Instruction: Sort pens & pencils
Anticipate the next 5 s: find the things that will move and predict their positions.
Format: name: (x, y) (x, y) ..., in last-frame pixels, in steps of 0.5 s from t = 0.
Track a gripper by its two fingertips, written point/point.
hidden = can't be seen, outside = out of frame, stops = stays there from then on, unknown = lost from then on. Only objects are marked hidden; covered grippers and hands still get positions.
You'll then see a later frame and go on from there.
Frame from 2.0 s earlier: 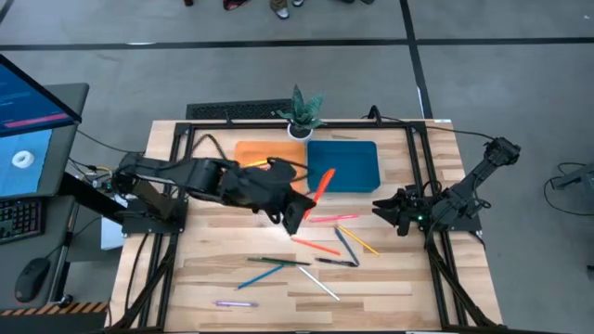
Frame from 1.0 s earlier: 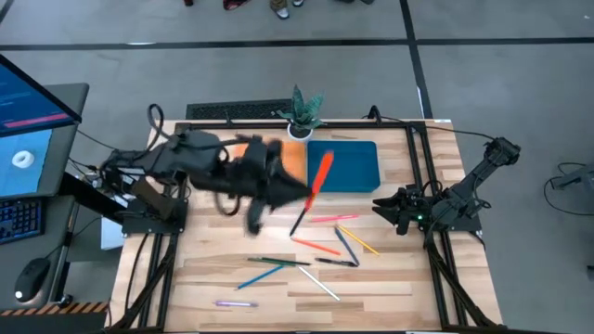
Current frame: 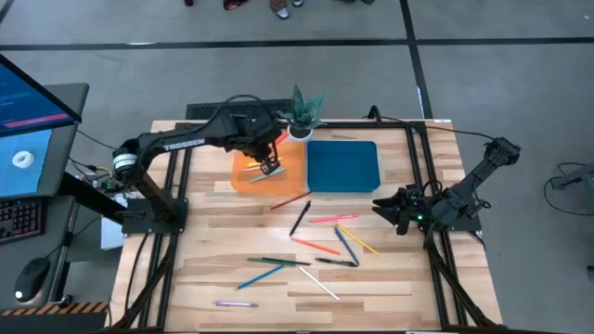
orange pen: (273, 146) (269, 156) (265, 167) (263, 172) stops
robot's left gripper: (265, 151)/(265, 152) (255, 164)/(255, 165) (255, 174)/(256, 175) (254, 174)/(256, 178) (275, 151)/(279, 158) (294, 168)/(301, 174) (300, 197)/(307, 202) (298, 219)/(305, 224) (296, 221)/(302, 226) (301, 218)/(307, 224) (289, 210)/(296, 215)

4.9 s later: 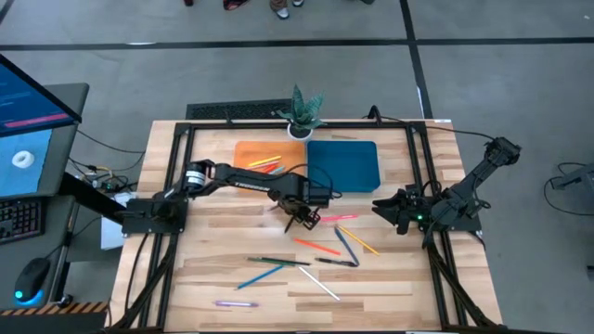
black pen: (294, 217) (294, 217) (293, 216) (298, 218) (309, 211) (322, 189) (291, 247) (312, 208) (298, 192) (284, 177) (273, 165)
robot's left gripper: (291, 209)/(297, 215) (292, 213)/(297, 218) (293, 216)/(294, 217) (298, 217)/(299, 218) (311, 209)/(312, 210) (322, 192)/(323, 194) (294, 253)/(291, 256) (315, 205)/(314, 207) (275, 132)/(276, 134) (273, 151)/(274, 152) (272, 168)/(273, 169)

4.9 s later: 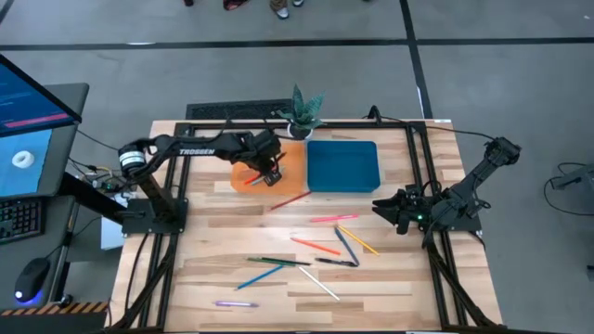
black pen: (273, 164) (274, 169) (274, 174) (275, 177) (275, 177) hidden (275, 177) stops
robot's left gripper: (271, 166)/(272, 167) (273, 175)/(274, 176) (271, 178)/(272, 180) (273, 175)/(277, 181) (297, 173)/(301, 182) (317, 203)/(321, 214) (315, 233)/(318, 246) (252, 297)/(253, 311) (242, 308)/(243, 321) (245, 305)/(247, 318) (242, 297)/(243, 310)

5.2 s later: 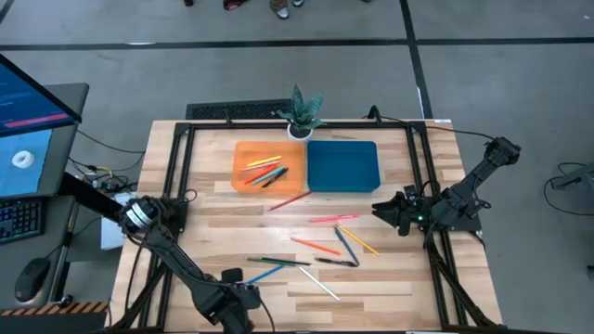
purple pen: hidden hidden hidden (281, 314) (291, 306) (286, 306) (281, 240) hidden hidden hidden (262, 166)
robot's left gripper: (241, 298)/(241, 311) (238, 300)/(238, 308) (241, 301)/(241, 303) (270, 308)/(271, 310) (306, 307)/(306, 310) (282, 307)/(281, 310) (295, 258)/(295, 261) (270, 147)/(271, 148) (276, 155)/(276, 157) (266, 168)/(267, 169) (262, 162)/(264, 165)

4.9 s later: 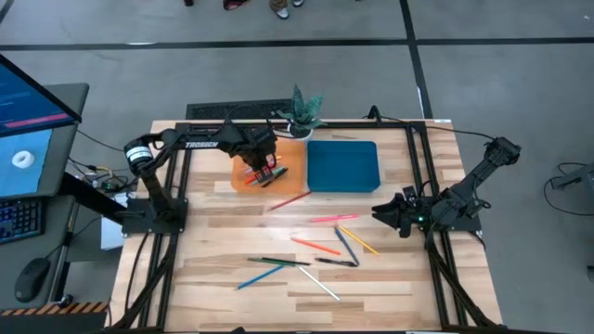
pink pencil: (333, 218) (333, 218) (333, 218) (333, 218) (333, 218) (334, 217) (326, 221) (315, 233) stops
robot's left gripper: (262, 163)/(263, 165) (271, 160)/(275, 166) (282, 155)/(285, 165) (270, 196)/(274, 209) (255, 210)/(260, 223) stops
robot's right gripper: (372, 215)/(372, 208) (378, 198)/(377, 190) (367, 189)/(372, 175) (335, 217)/(334, 203) (331, 224)/(329, 211) (333, 218)/(333, 215) (322, 218)/(322, 217) (323, 204)/(323, 202) (313, 226)/(311, 217) (312, 239)/(309, 229) (310, 231)/(309, 228)

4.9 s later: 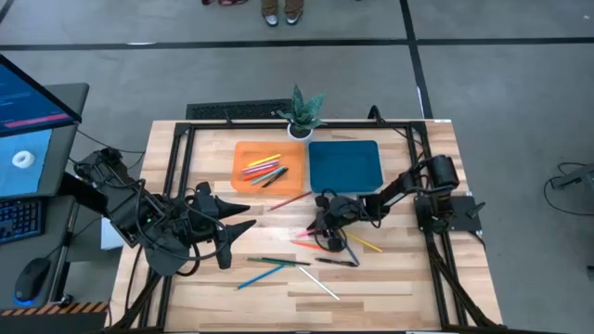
yellow pencil: (360, 239) (361, 239) (361, 239) (361, 239) (361, 238) (361, 236) (361, 233) (361, 226) (360, 220) (368, 197) (376, 174)
robot's left gripper: (251, 208)/(256, 220) (251, 208)/(256, 220) (251, 210)/(255, 223) (249, 209)/(254, 222) (249, 200)/(256, 212) stops
robot's right gripper: (310, 233)/(309, 228) (309, 229)/(309, 229) (321, 223)/(321, 221) (362, 236)/(364, 227) (363, 240)/(366, 231) (362, 239)/(365, 231) (364, 233)/(364, 232) (361, 237)/(361, 236) (364, 222)/(364, 222) (398, 197)/(397, 196) (389, 173)/(389, 172)

